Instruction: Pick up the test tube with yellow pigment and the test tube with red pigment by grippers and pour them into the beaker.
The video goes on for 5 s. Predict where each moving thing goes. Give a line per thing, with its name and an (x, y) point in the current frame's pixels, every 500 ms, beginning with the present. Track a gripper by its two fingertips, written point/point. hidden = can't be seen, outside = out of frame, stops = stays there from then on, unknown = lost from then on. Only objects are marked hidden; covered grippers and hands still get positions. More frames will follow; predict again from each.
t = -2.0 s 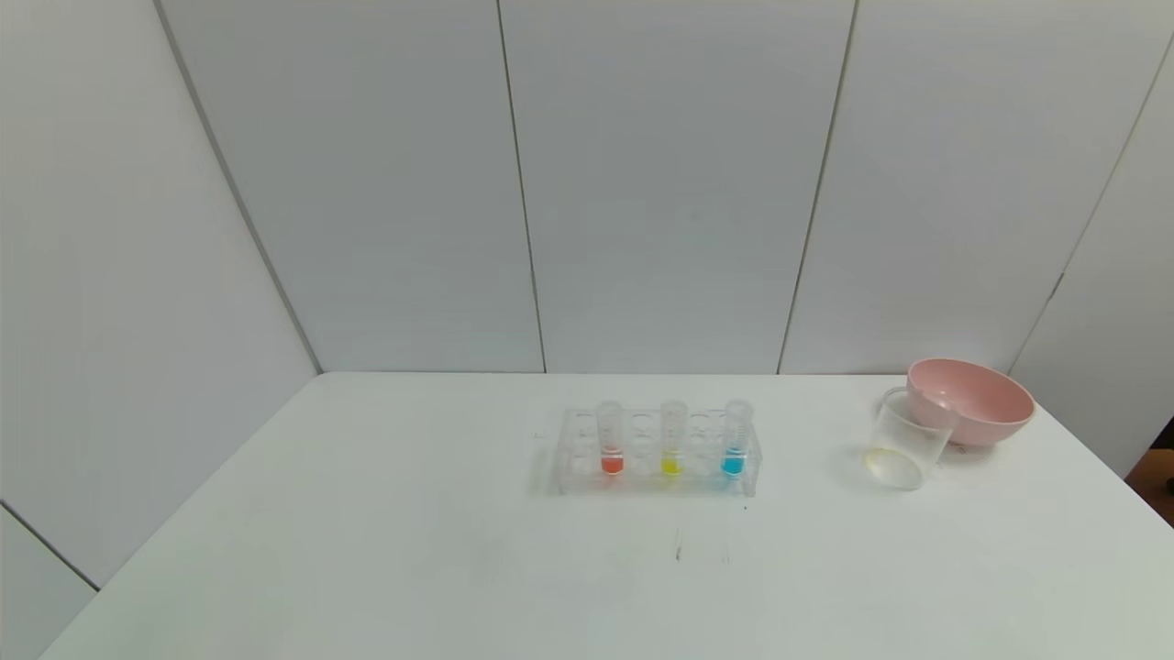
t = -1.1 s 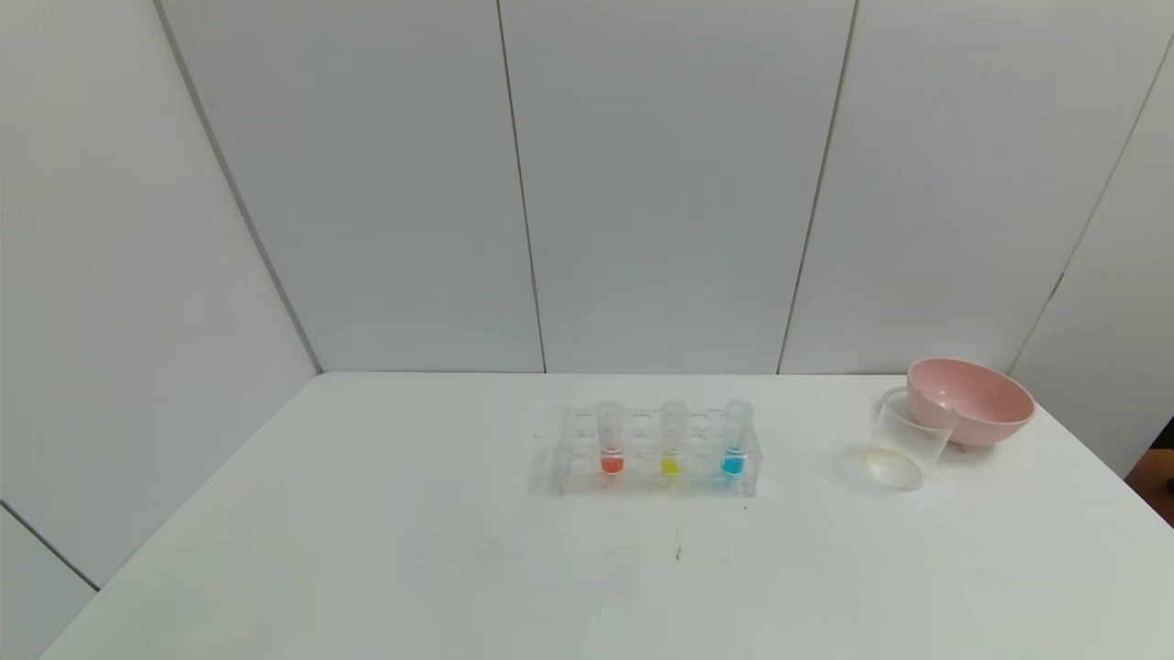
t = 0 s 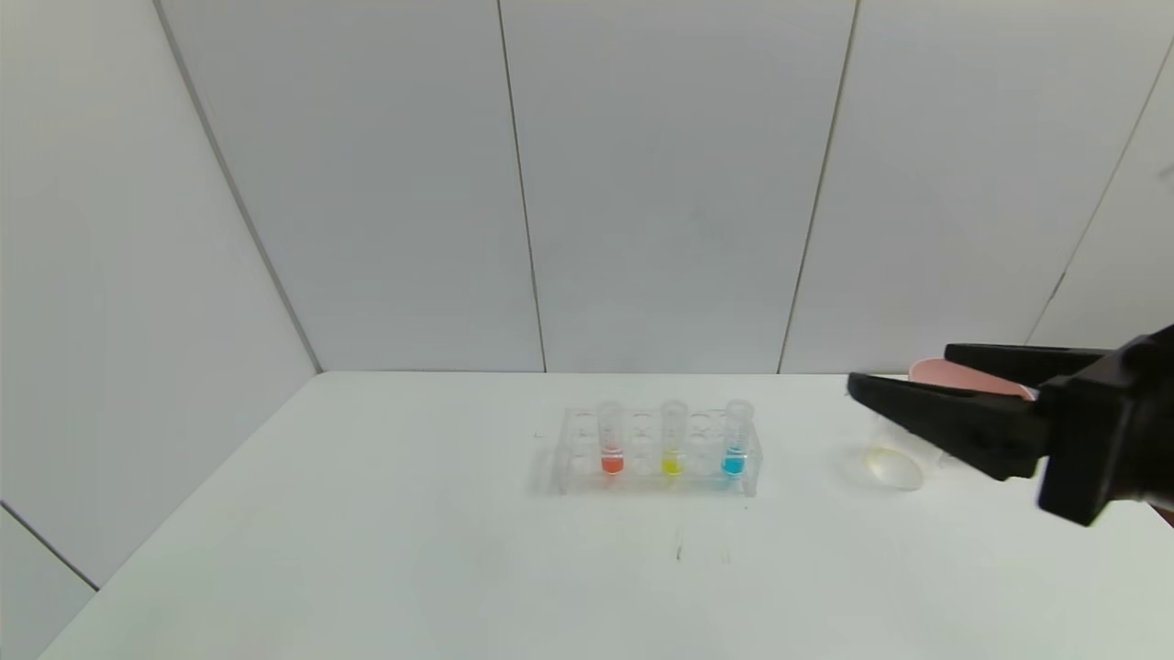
robot's right gripper: (849, 393)/(944, 362) (680, 424)/(802, 392) (612, 455)/(725, 434) (580, 465)/(682, 453) (576, 443)/(665, 438) (576, 438)/(655, 436) (582, 430)/(659, 430) (600, 423)/(655, 425) (617, 421)/(639, 422) (618, 418)/(640, 418) (617, 397)/(640, 397)

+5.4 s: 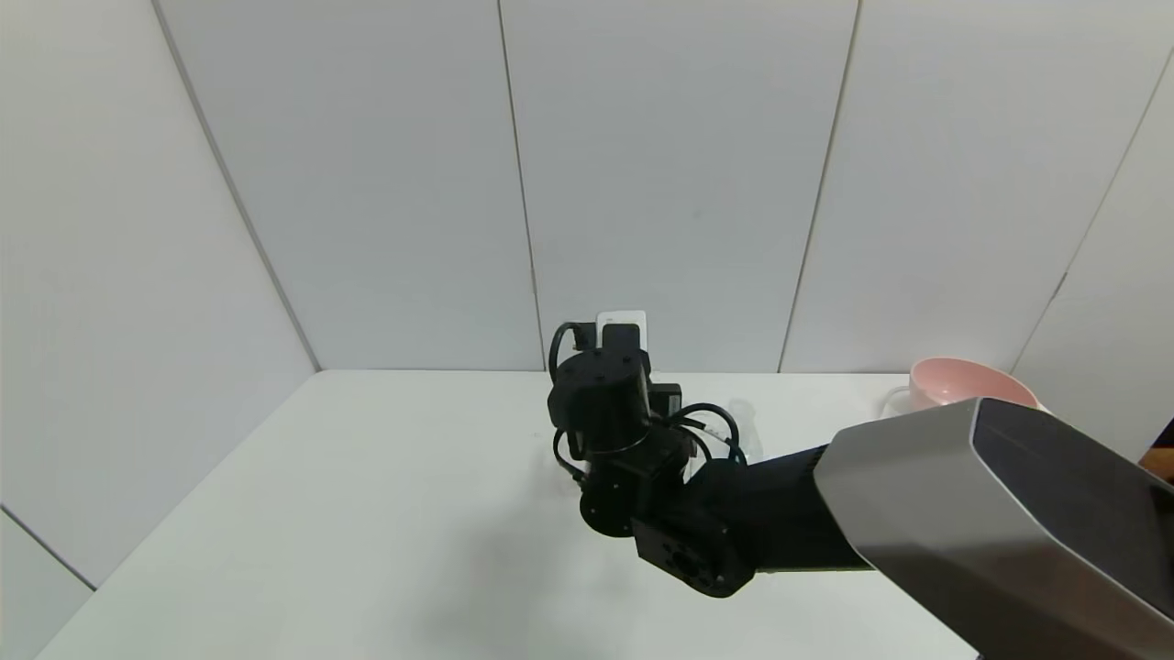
test tube with red pigment: hidden hidden hidden (941, 279) (1033, 278) (1075, 285) (1072, 275) (1036, 293) (1034, 310) (1021, 322) (1004, 327)
robot's right gripper: (616, 371)/(640, 371) (625, 312)/(653, 310) (759, 271)/(789, 270) (923, 261)/(958, 262) (1019, 266)/(1054, 268) (1053, 282)/(1087, 278) (1043, 272)/(1075, 262) (1007, 286)/(1034, 274) (1014, 315)/(1038, 299) (993, 331)/(1013, 312) (979, 339)/(997, 320)

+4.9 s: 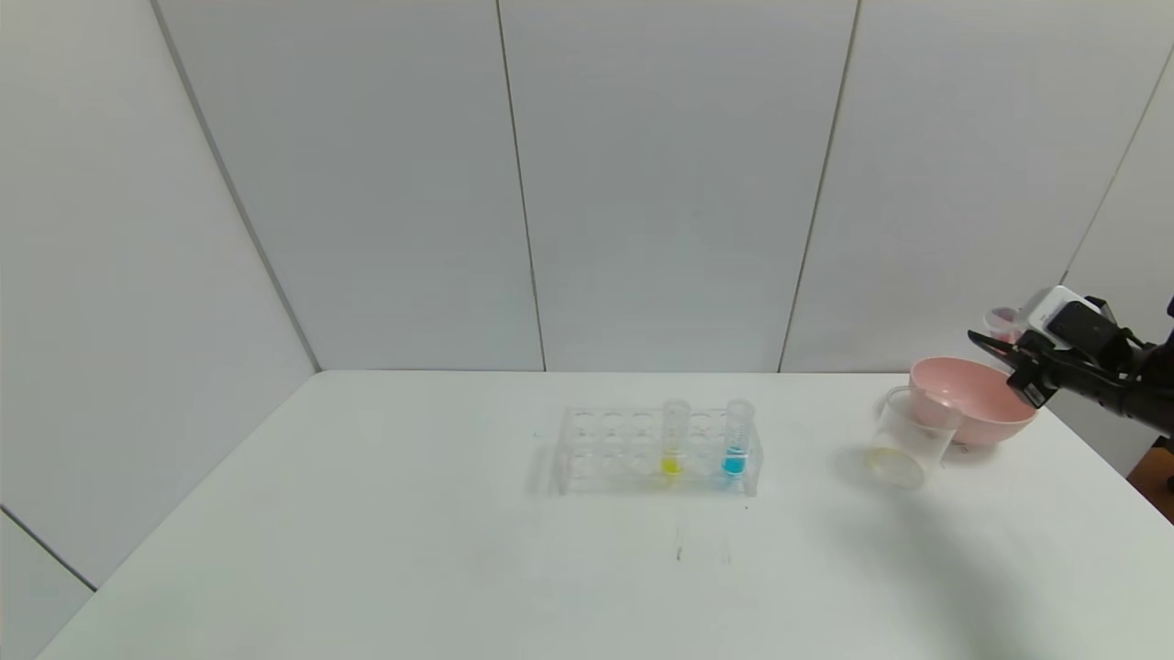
robot's right gripper: (980, 338)/(998, 319) (982, 340)/(999, 320) (988, 339)/(1005, 320) (983, 333)/(1000, 313) (976, 331)/(991, 310) (962, 338)/(976, 316) stops

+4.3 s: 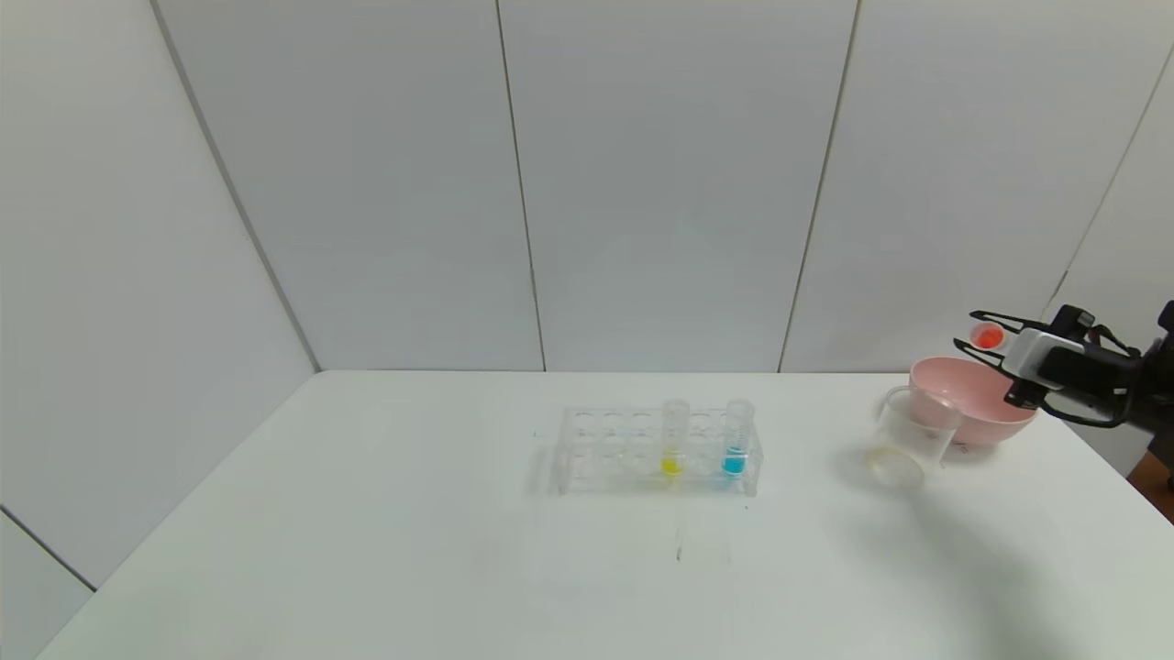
robot's right gripper: (964, 343)/(977, 322) (964, 345)/(977, 323) (958, 344)/(970, 323) (951, 345)/(961, 324) (953, 346)/(962, 325) (952, 345)/(960, 324) (951, 346)/(959, 325) (951, 344)/(959, 323) (953, 340)/(961, 319) (949, 336)/(956, 315) (947, 333)/(954, 312)

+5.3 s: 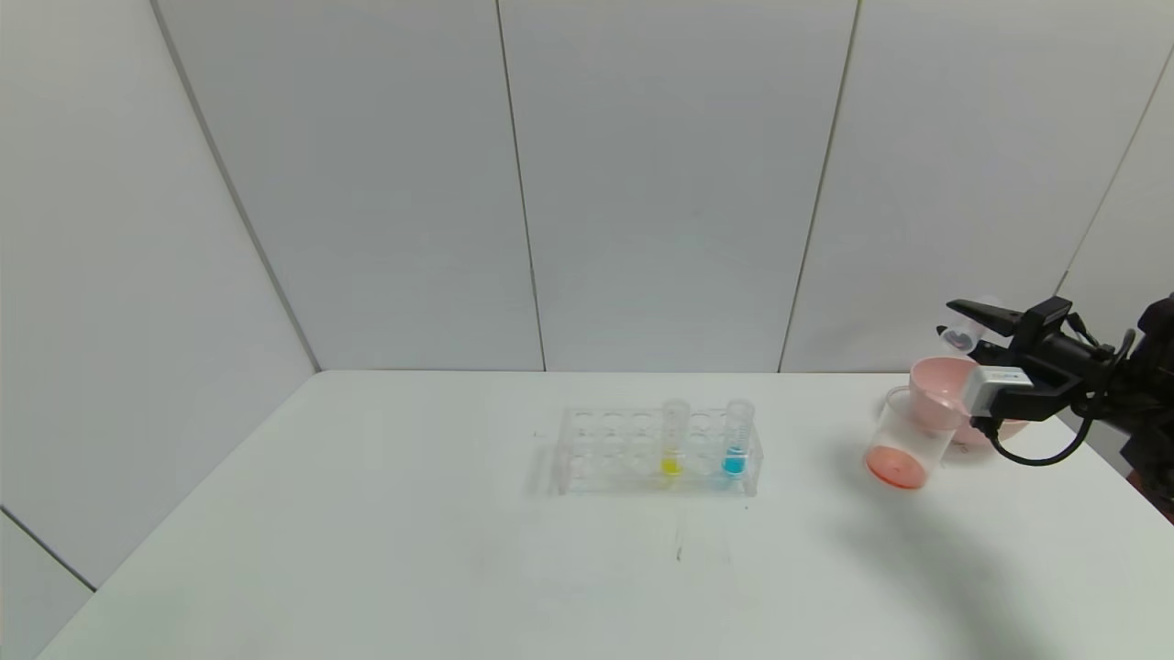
test tube with red pigment: (970, 325) (967, 325) (1002, 326) (1019, 325) (1010, 339) (990, 364) (956, 404) (956, 405) (956, 405) (956, 405) hidden
robot's right gripper: (945, 331)/(953, 310) (943, 330)/(950, 309) (973, 332)/(986, 310) (994, 314)/(1019, 305) (988, 331)/(1011, 326) (981, 341)/(1004, 338) (958, 353)/(1008, 349) (968, 336)/(1037, 329) (921, 378)/(1003, 379) (814, 420)/(916, 417) (702, 433)/(810, 429)

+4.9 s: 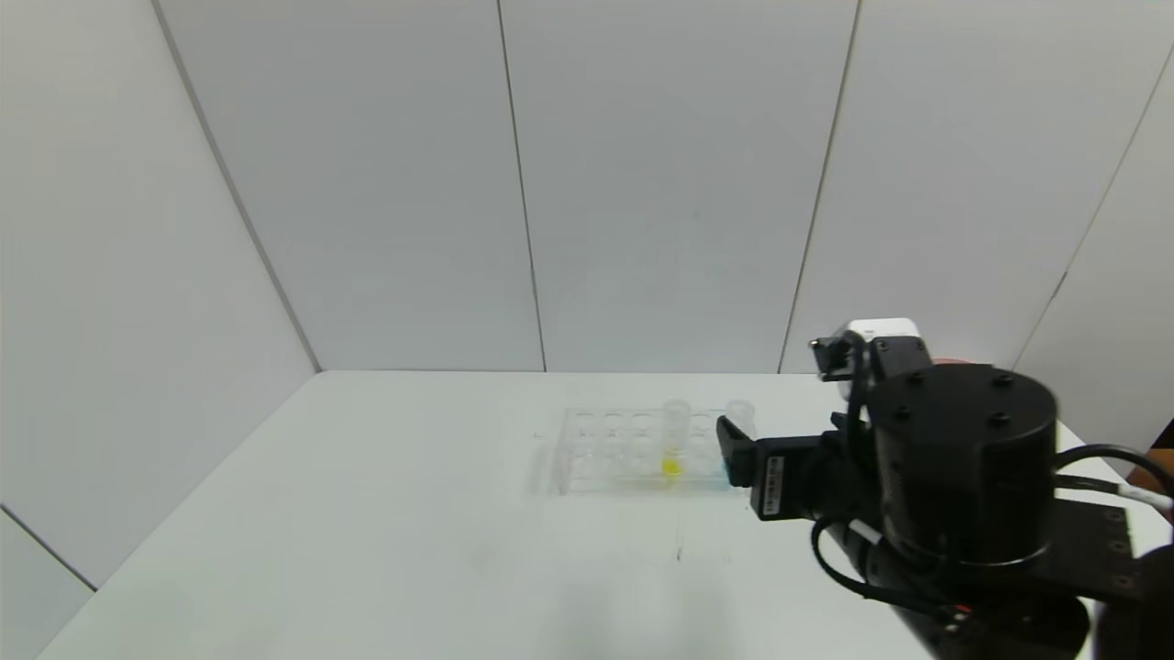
robot's right gripper: (730, 426)/(838, 421) (655, 450)/(757, 455) (637, 450)/(728, 456) (629, 437)/(713, 442) (632, 436)/(712, 442) (634, 431)/(712, 436) (661, 430)/(695, 433) (672, 425)/(694, 427) (675, 414)/(697, 415) (681, 386)/(704, 387) (716, 312)/(743, 312)

